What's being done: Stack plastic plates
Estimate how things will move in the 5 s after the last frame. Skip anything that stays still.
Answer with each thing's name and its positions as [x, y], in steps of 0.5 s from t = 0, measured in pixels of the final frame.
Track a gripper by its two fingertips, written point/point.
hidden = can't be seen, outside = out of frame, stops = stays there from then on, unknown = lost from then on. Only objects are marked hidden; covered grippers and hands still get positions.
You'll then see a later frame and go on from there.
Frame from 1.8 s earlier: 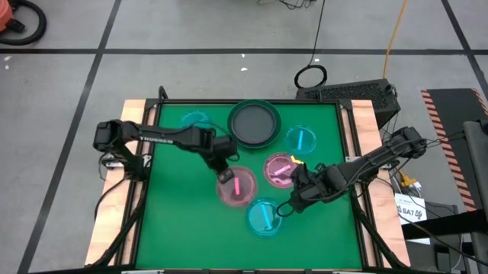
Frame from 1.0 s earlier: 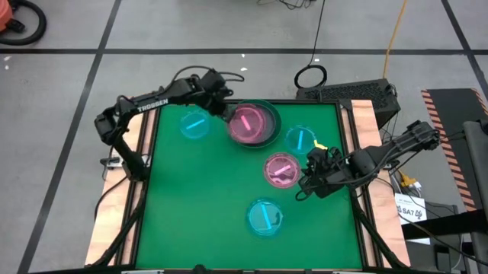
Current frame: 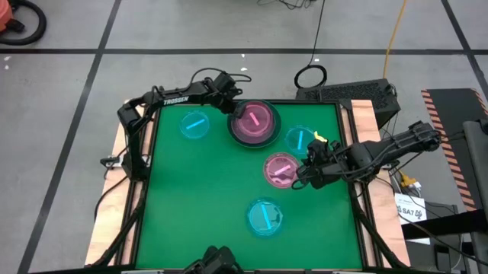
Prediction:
translucent blue plate: [265, 217] [265, 217] [265, 217] [265, 217] [265, 217] [265, 217] [265, 217] [261, 221] [255, 216] [250, 183] [251, 151]
robot's left gripper: [239, 112]/[240, 112] [240, 114]/[241, 114] [236, 111]/[242, 115] [227, 106]/[231, 112] [216, 127]/[220, 134] [204, 156]/[208, 163] [215, 167]/[218, 175] [215, 165]/[219, 173] stops
robot's right gripper: [302, 159]/[307, 155] [301, 159]/[306, 156] [300, 167]/[304, 164] [285, 186]/[289, 183] [279, 208]/[283, 205] [277, 208]/[284, 205] [277, 211]/[282, 208] [274, 213]/[275, 213] [270, 211]/[270, 211] [265, 180]/[265, 180] [268, 144]/[268, 144]

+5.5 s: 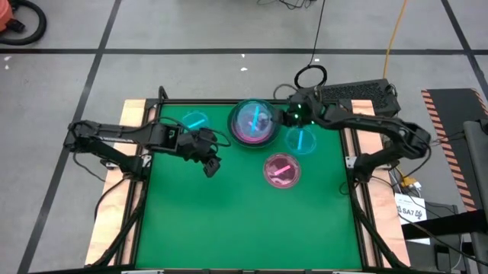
robot's left gripper: [216, 153]/[221, 159] [216, 146]/[221, 152] [216, 146]/[221, 153] [216, 146]/[221, 153] [216, 147]/[221, 153] [216, 147]/[221, 154] [216, 149]/[221, 156] [215, 152]/[219, 159] [214, 152]/[218, 159] [211, 141]/[215, 148] [203, 119]/[208, 123]
robot's right gripper: [270, 118]/[270, 118] [266, 119]/[266, 119] [267, 121]/[267, 121] [267, 120]/[269, 120] [270, 117]/[273, 117] [283, 135]/[287, 135] [291, 161]/[296, 161] [290, 173]/[294, 174] [292, 175]/[299, 175] [292, 175]/[298, 176] [293, 173]/[293, 173]

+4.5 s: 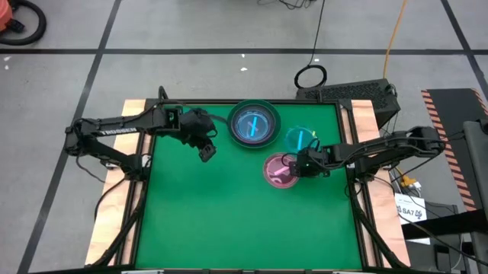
translucent pink plate: [282, 170] [278, 174] [265, 171] [257, 139] [258, 115] [260, 105] [255, 114] [256, 115] [256, 118] [257, 122] [256, 124]
robot's left gripper: [211, 141]/[215, 148] [203, 119]/[208, 123] [204, 120]/[210, 124] [205, 121]/[211, 125] [204, 123]/[210, 126] [205, 126]/[211, 129] [206, 128]/[212, 131] stops
robot's right gripper: [292, 175]/[298, 176] [293, 173]/[293, 173] [281, 171]/[281, 171] [270, 145]/[270, 145] [273, 116]/[273, 116] [276, 110]/[276, 110] [269, 118]/[269, 118] [271, 118]/[271, 118] [270, 122]/[270, 122] stops

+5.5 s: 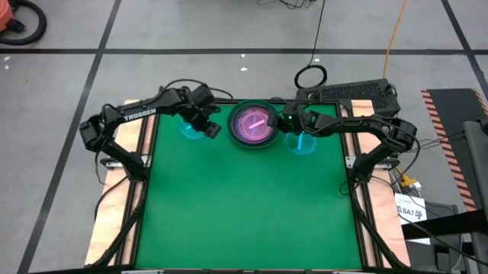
small translucent blue plate: [300, 139] [300, 139] [300, 139] [300, 139] [300, 139] [300, 139] [300, 140] [298, 142] [291, 148] [284, 152] [278, 138]
robot's left gripper: [210, 132]/[216, 135] [211, 134]/[216, 138] [210, 133]/[216, 137] [207, 132]/[212, 136] [195, 121]/[201, 123] [194, 120]/[201, 122] [192, 119]/[199, 122] stops
robot's right gripper: [269, 122]/[271, 123] [271, 121]/[274, 122] [268, 121]/[271, 122] [272, 124]/[275, 124] [298, 138]/[302, 140] [306, 148]/[312, 150] [307, 147]/[317, 150] [308, 148]/[314, 151] [306, 147]/[307, 147] [300, 148]/[300, 148] [297, 140]/[297, 140]

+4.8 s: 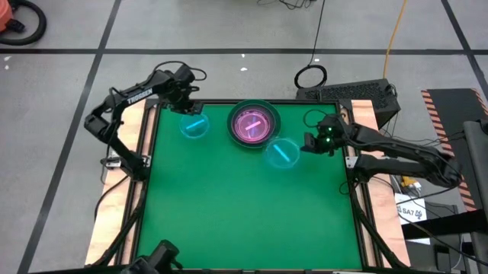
small translucent blue plate: [281, 153] [270, 119] [257, 112] [251, 120] [251, 123] stops
small translucent blue plate: [195, 124] [195, 124] [195, 124] [195, 124] [195, 124] [195, 124] [195, 124] [195, 124] [195, 124] [200, 121] [204, 116]
robot's right gripper: [300, 148]/[300, 148] [294, 118]/[294, 118] [274, 105]/[274, 105] [267, 116]/[267, 116] [268, 118]/[269, 118] [268, 110]/[272, 111] [266, 115]/[270, 115] [260, 132]/[263, 131] stops

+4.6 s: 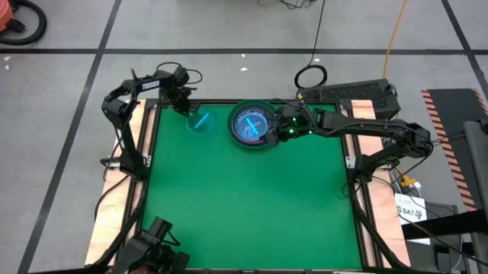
small translucent blue plate: [201, 120] [205, 115] [211, 111] [229, 109] [243, 103] [247, 111] [252, 119] [252, 122] stops
robot's left gripper: [188, 116]/[188, 116] [193, 114]/[194, 114] [193, 106]/[193, 106] [213, 109]/[213, 109] [225, 100]/[225, 100] [233, 110]/[233, 110] [237, 117]/[237, 117] [235, 120]/[241, 120] [246, 99]/[250, 103] [238, 89]/[239, 94] [223, 113]/[223, 113]
robot's right gripper: [260, 137]/[263, 135] [260, 135]/[263, 133] [265, 131]/[267, 130] [273, 128]/[274, 128] [285, 130]/[285, 130] [293, 133]/[293, 133] [292, 133]/[292, 133] [293, 134]/[293, 134] [291, 126]/[291, 126] [287, 118]/[287, 118] [293, 123]/[293, 123]

